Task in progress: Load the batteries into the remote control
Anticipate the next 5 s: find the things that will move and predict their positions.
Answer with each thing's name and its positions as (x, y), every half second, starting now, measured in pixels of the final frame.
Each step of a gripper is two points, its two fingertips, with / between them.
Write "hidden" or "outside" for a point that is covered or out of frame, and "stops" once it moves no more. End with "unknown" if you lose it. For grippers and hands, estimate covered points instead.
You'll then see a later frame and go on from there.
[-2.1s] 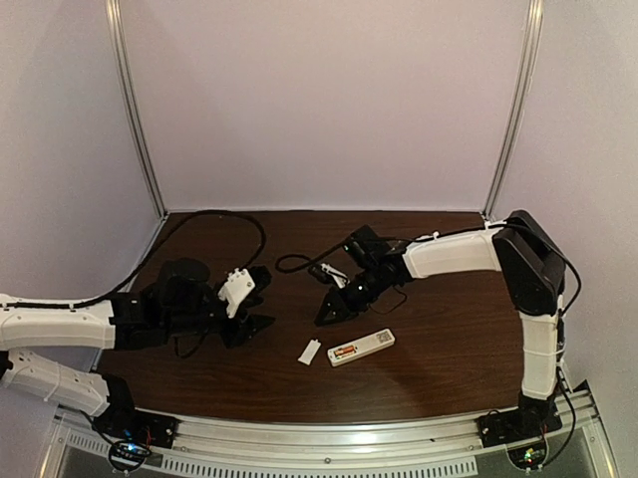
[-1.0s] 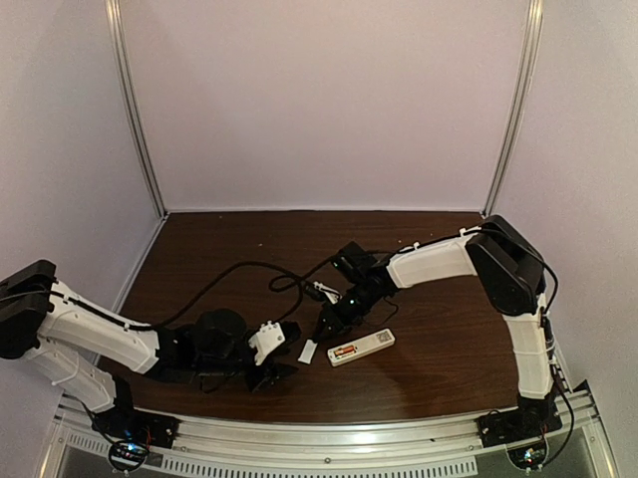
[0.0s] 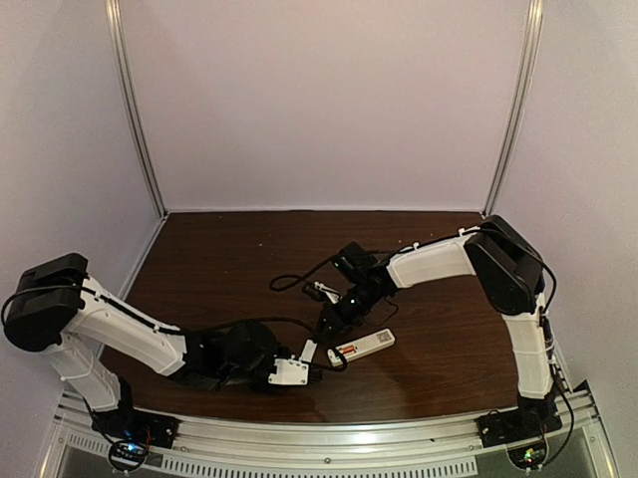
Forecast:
right gripper: (312, 340)/(316, 343) (312, 340)/(316, 343) (311, 340)/(315, 343) (317, 310)/(320, 313) (329, 270)/(331, 274) (314, 310)/(317, 313) (311, 321)/(314, 324) (308, 324)/(312, 328) (309, 329)/(313, 332) (309, 322)/(312, 325) (314, 326)/(317, 329)

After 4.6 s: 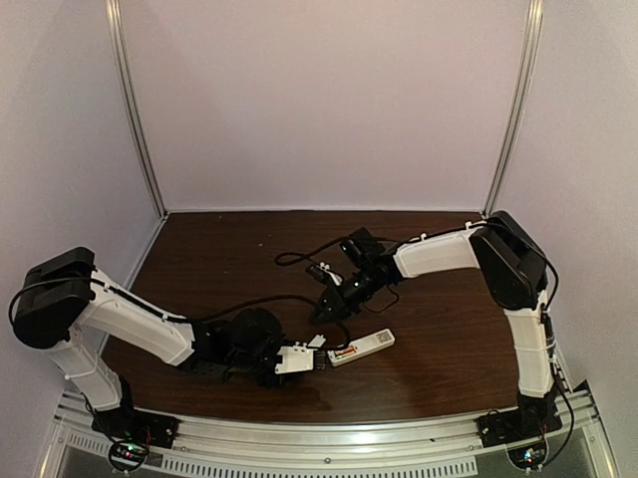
right gripper: (309, 321)/(312, 324) (314, 327)/(318, 330) (317, 331)/(322, 334) stops

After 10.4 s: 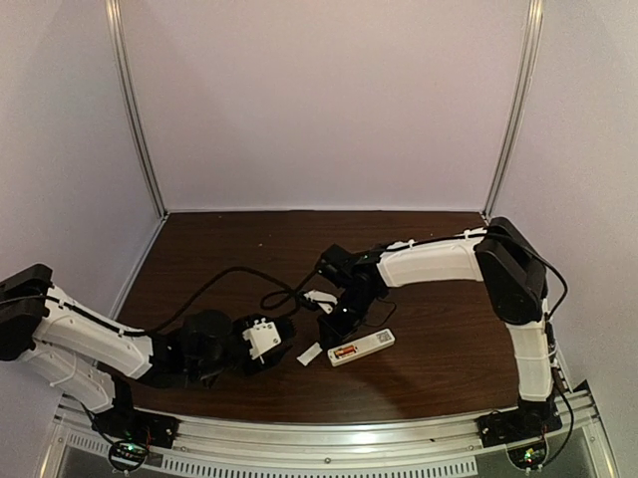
white battery cover: (310, 354) (310, 355) (310, 354) (310, 354) (310, 351) (310, 333) (308, 325) stops
left gripper: (293, 347)/(290, 343) (300, 354)/(296, 350) (297, 371)/(290, 363) (307, 367)/(298, 355) (304, 360)/(298, 352) (303, 343)/(296, 336) (302, 335)/(293, 328) (297, 330)/(291, 323) (289, 321)/(284, 316) (280, 310)/(277, 306) (272, 310)/(269, 307)
right gripper: (319, 345)/(324, 350) (325, 346)/(329, 349) (332, 314)/(335, 318) (348, 293)/(351, 297) (343, 294)/(346, 298) (322, 301)/(327, 307) (312, 311)/(319, 316) (313, 310)/(317, 315) (318, 306)/(321, 310) (318, 310)/(322, 314) (318, 320)/(322, 324)

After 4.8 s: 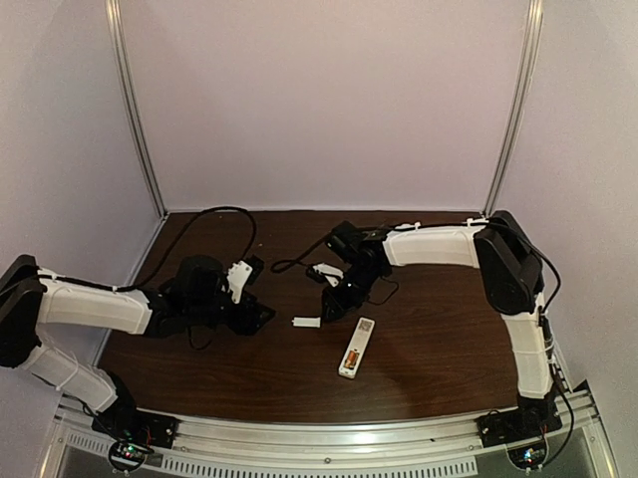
left gripper: (276, 313)/(273, 310) (267, 308)/(264, 304) (262, 311)/(259, 308) (257, 324)/(254, 321) (265, 331)/(262, 328) (271, 331)/(268, 328) (274, 329)/(271, 326) stops

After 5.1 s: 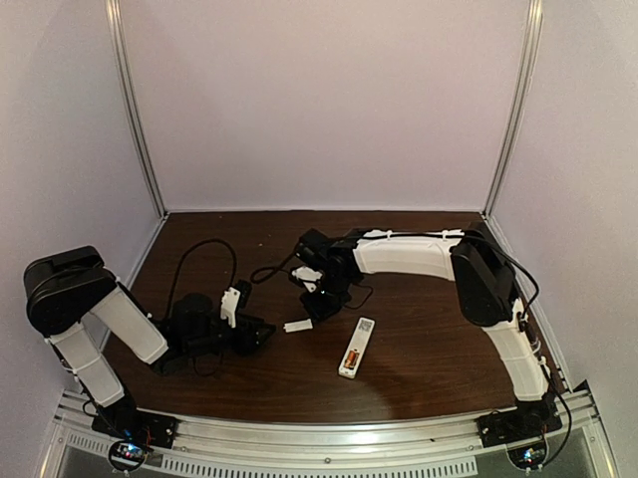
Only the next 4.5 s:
left gripper: (276, 329)/(274, 326) (279, 335)/(276, 332) (278, 336)/(276, 333) (276, 337)/(274, 334) (274, 338)/(272, 335) (273, 339)/(270, 336) (272, 340)/(269, 336) (273, 342)/(270, 338) (284, 339)/(280, 335) (290, 333)/(283, 325)
right gripper: (311, 320)/(316, 324) (309, 322)/(314, 326) (307, 321)/(313, 325) (304, 322)/(310, 326) (309, 318)/(314, 323) (299, 322)/(305, 327) (296, 326)/(302, 331) (297, 326)/(303, 331) (297, 317)/(303, 322) (293, 315)/(298, 320)

